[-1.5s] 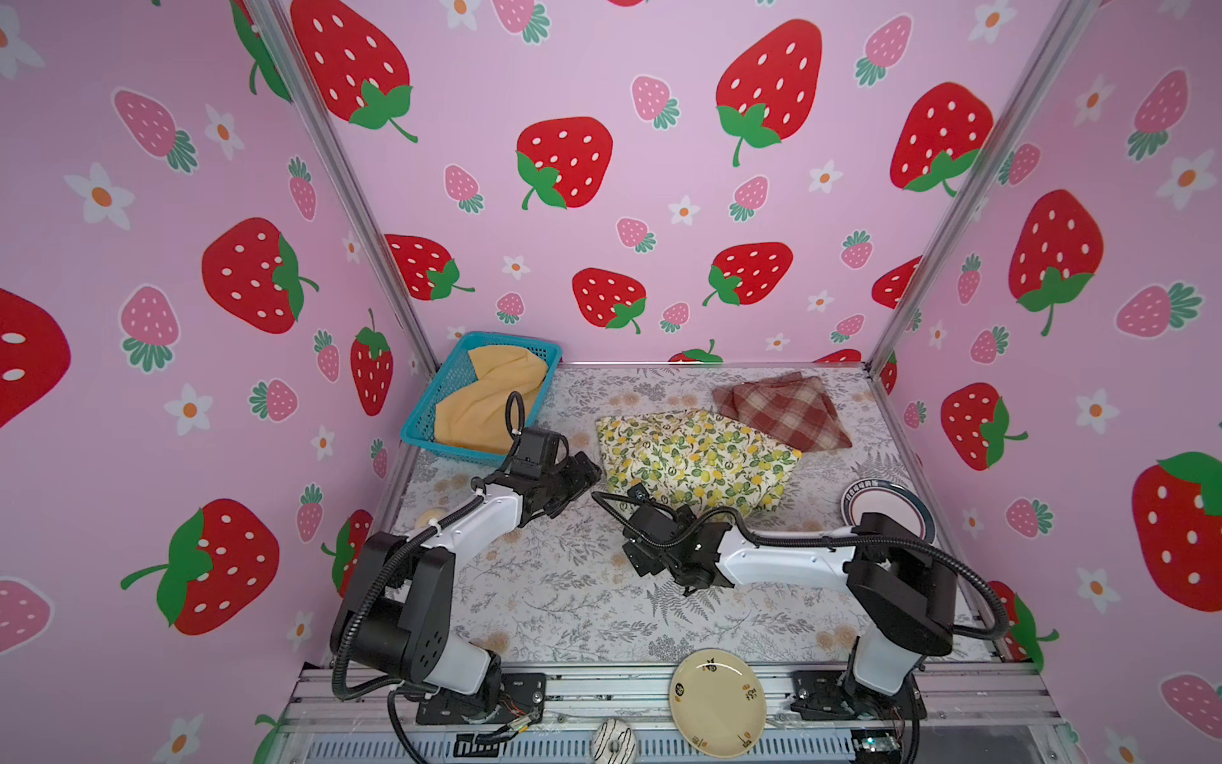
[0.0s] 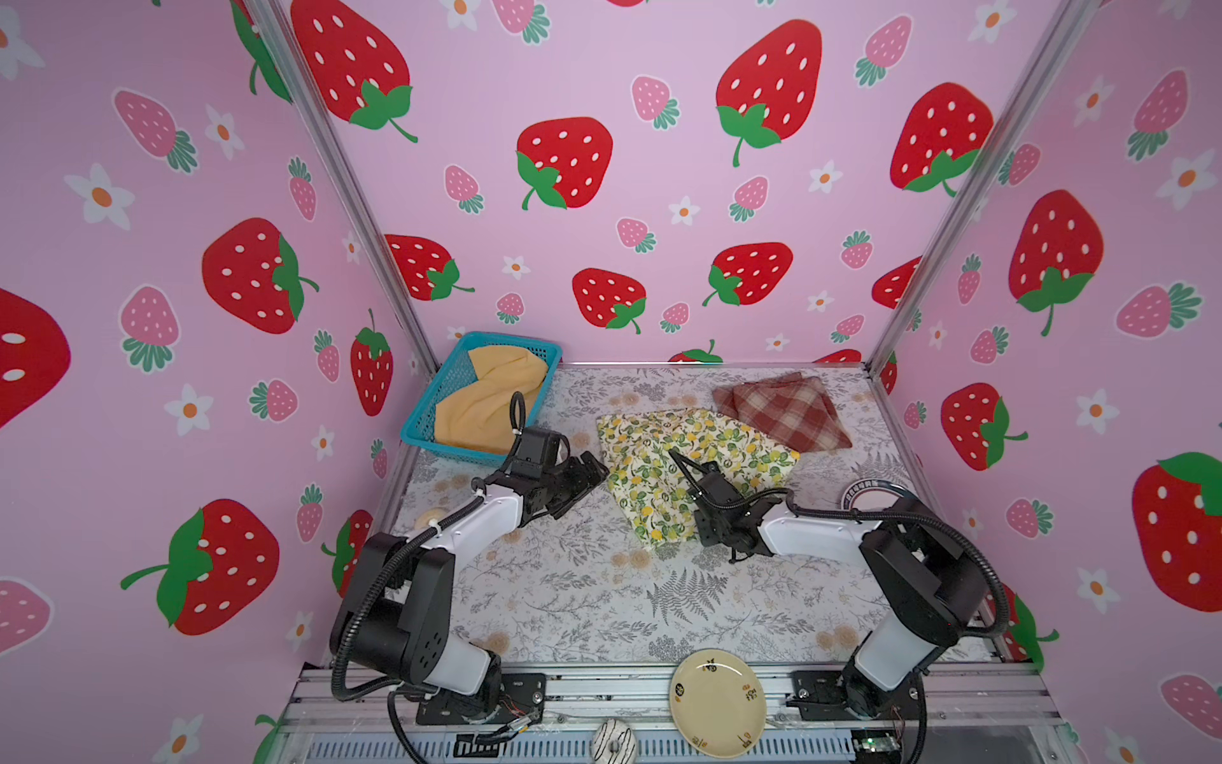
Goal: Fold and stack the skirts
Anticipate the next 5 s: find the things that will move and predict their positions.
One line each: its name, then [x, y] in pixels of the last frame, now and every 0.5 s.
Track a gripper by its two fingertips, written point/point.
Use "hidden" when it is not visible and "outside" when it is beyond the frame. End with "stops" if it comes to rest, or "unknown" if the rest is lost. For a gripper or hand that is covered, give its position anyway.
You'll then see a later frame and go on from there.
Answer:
lemon-print skirt: [687, 468] [685, 468] [684, 468] [645, 454] [636, 454] [671, 476] [693, 489] [697, 484] stops
robot's left gripper: [579, 492]/[607, 470] [579, 492]/[607, 470] [579, 492]/[607, 470] [571, 490]/[597, 468] [554, 484]/[580, 460] [561, 489]/[586, 465] [570, 487]/[596, 464] [587, 477]/[612, 457] [592, 466]/[615, 449] [593, 463]/[615, 447] [601, 461]/[612, 452]
robot's right gripper: [702, 517]/[727, 513] [714, 510]/[720, 509] [706, 468]/[706, 468] [650, 398]/[650, 398] [685, 385]/[685, 385] [775, 482]/[788, 484] [729, 457]/[777, 455] [641, 537]/[682, 516] [634, 572]/[662, 553] [657, 558]/[660, 556] [703, 534]/[706, 533]

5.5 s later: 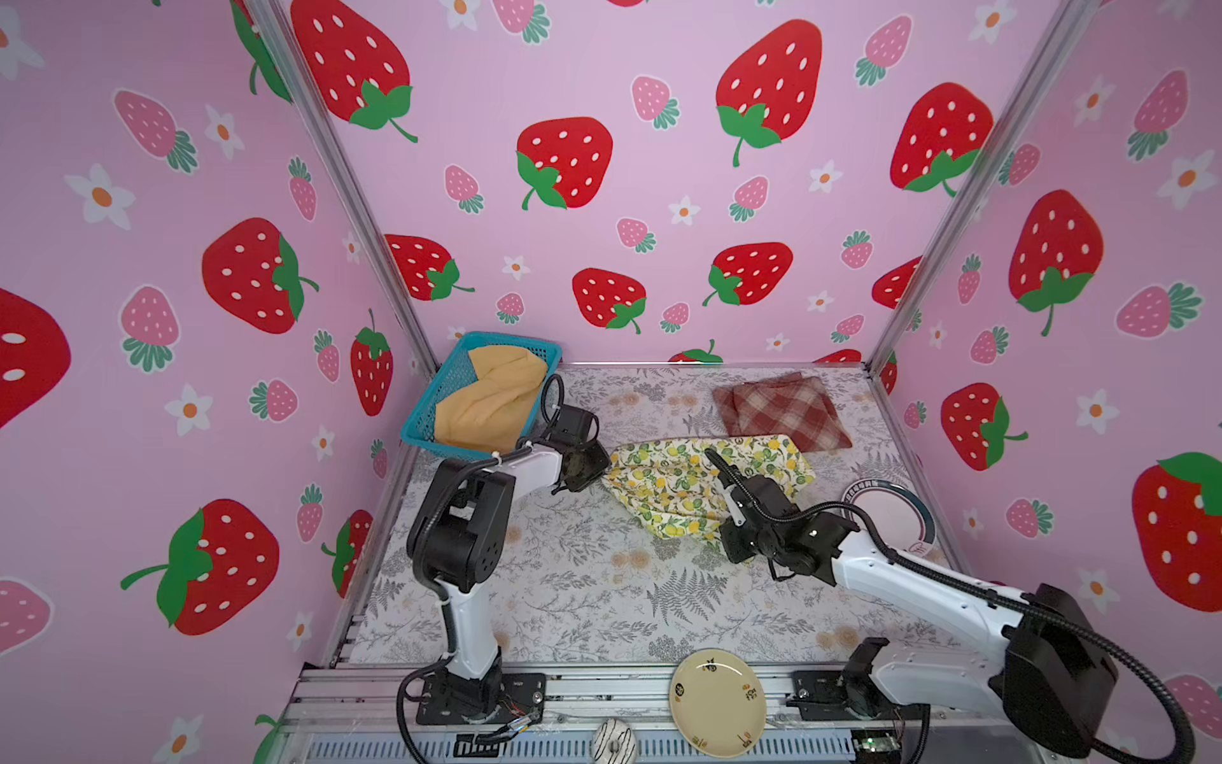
lemon-print skirt: [706, 481] [686, 486] [666, 491] [666, 491] [665, 491] [666, 492] [669, 493] [673, 493] [677, 496] [682, 498] [689, 501]
robot's left gripper: [602, 465]/[603, 465] [572, 453]/[573, 452] [601, 435]/[605, 433] [575, 430]/[595, 419] [574, 473]/[597, 459] [581, 476]/[603, 461] [590, 485]/[611, 470] [596, 477]/[615, 462] [603, 475]/[623, 460] [614, 498]/[634, 484] [623, 489]/[638, 478]
robot's right gripper: [723, 528]/[725, 527] [703, 532]/[706, 531] [725, 503]/[729, 503] [709, 485]/[748, 474] [691, 537]/[719, 522] [694, 538]/[704, 533] [691, 540]/[693, 539] [688, 546]/[689, 545] [696, 557]/[697, 556] [694, 563]/[695, 562] [690, 568]/[691, 567]

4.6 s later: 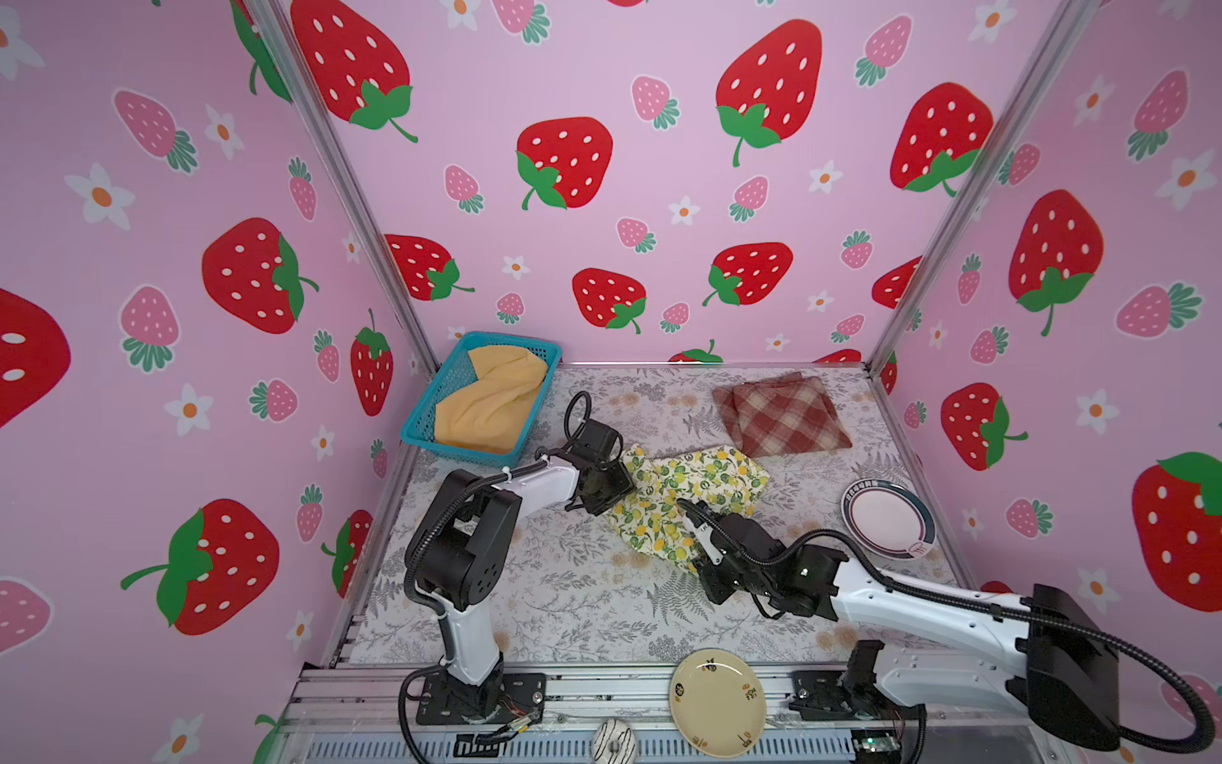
robot's left gripper: [615, 499]/[635, 485] [627, 487]/[638, 480] [630, 477]/[651, 463] [638, 492]/[661, 479] [636, 502]/[658, 490] [646, 494]/[665, 484] [656, 489]/[656, 489] [642, 469]/[660, 459] [649, 493]/[670, 482] [659, 507]/[681, 497] [678, 502]/[678, 502]

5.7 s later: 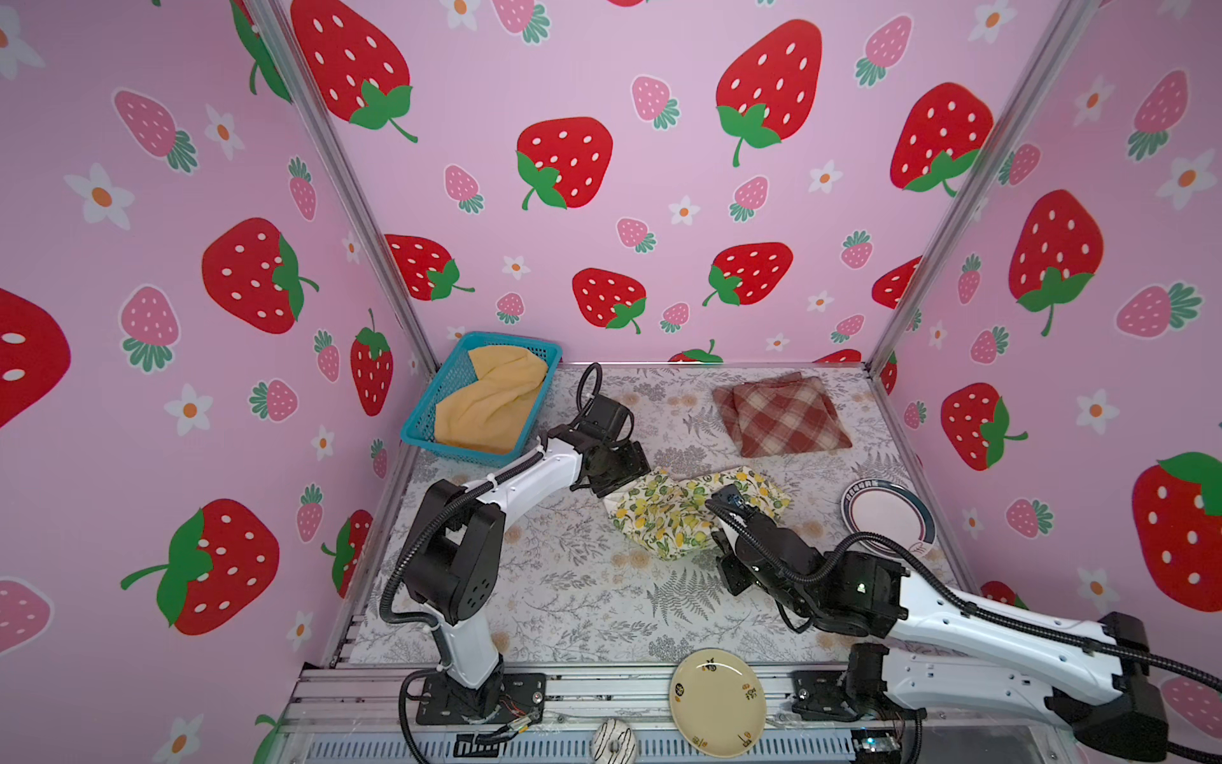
lemon-print skirt: [691, 510] [691, 512] [693, 512] [696, 506] [685, 468] [671, 423] [656, 378] [646, 415] [636, 469] [626, 522] [624, 533]
robot's left gripper: [622, 482]/[649, 467] [622, 490]/[646, 479] [635, 490]/[638, 488] [619, 461]/[619, 461] [573, 413]/[573, 413] [583, 310]/[583, 309] [560, 286]/[560, 286] [553, 479]/[553, 479] [530, 514]/[530, 514] [498, 543]/[516, 526] [527, 535]/[554, 504]
robot's right gripper: [712, 539]/[712, 539] [714, 544]/[714, 544] [715, 547]/[716, 547] [719, 551]/[720, 550] [715, 534]/[716, 534] [733, 424]/[733, 423] [748, 343]/[749, 343] [710, 521]/[710, 521] [676, 591]/[678, 589] [658, 595]/[689, 573] [703, 529]/[742, 527]

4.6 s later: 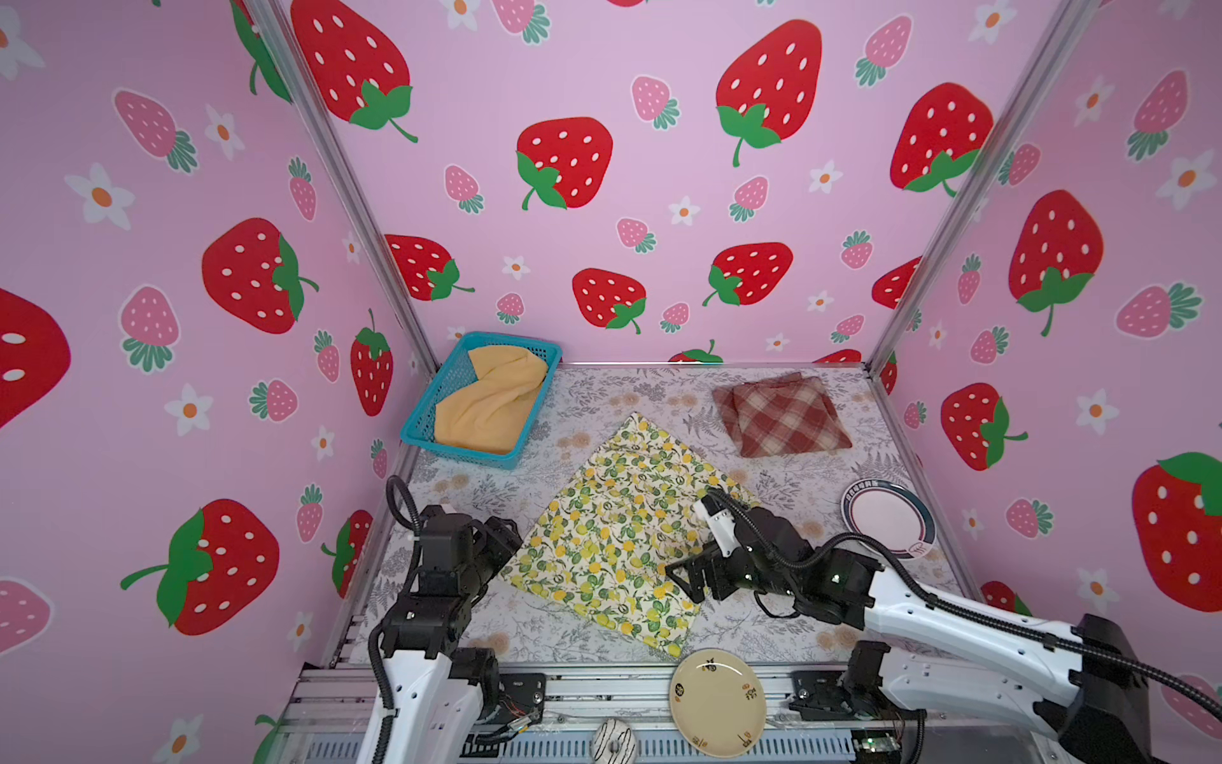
lemon-print skirt: [624, 533] [624, 533] [632, 529] [648, 502] stops
robot's left gripper: [490, 548]/[513, 523] [541, 526]/[570, 497] [576, 498]/[604, 473] [597, 461]/[624, 439] [579, 469]/[608, 445] [532, 526]/[560, 496] [530, 535]/[557, 504] [528, 539]/[555, 509] [529, 544]/[552, 519] [542, 530]/[547, 524] [540, 513]/[540, 512]
robot's right gripper: [666, 573]/[701, 555] [705, 528]/[745, 527] [705, 494]/[742, 495] [717, 463]/[755, 465] [672, 511]/[709, 486] [663, 606]/[692, 569] [672, 609]/[696, 581] [679, 607]/[696, 588] [685, 598]/[688, 594] stops

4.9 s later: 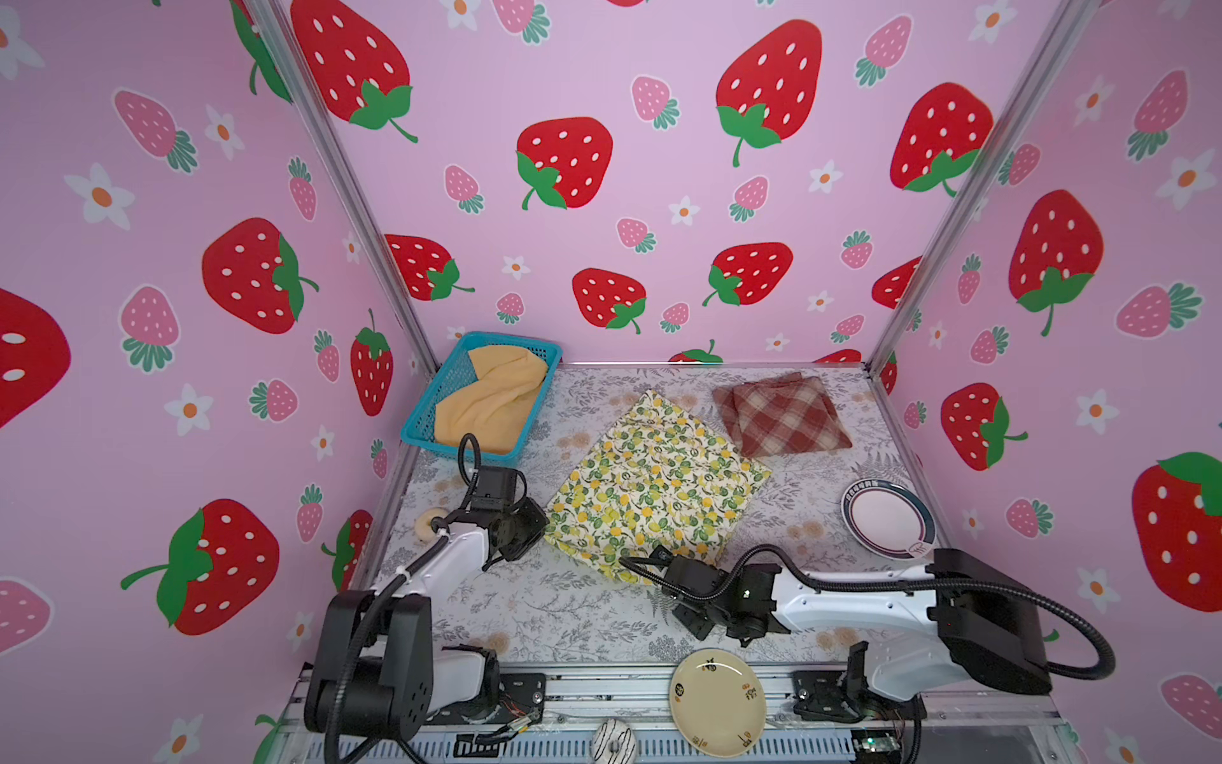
robot's left gripper: [543, 525]/[543, 525] [528, 489]/[529, 489] [559, 442]/[559, 442] [586, 428]/[586, 428] [591, 429]/[591, 429] [600, 428]/[600, 428] [605, 423]/[615, 414] [588, 452]/[612, 432] [580, 485]/[603, 465] [598, 508]/[619, 486] [609, 460]/[631, 440]
robot's right gripper: [683, 598]/[684, 597] [674, 602]/[674, 601] [698, 551]/[699, 550] [707, 525]/[708, 525] [710, 508]/[711, 507] [715, 504]/[717, 504] [715, 492]/[742, 488] [675, 518]/[714, 511] [673, 515]/[711, 510] [678, 473]/[716, 468] [679, 497]/[718, 490]

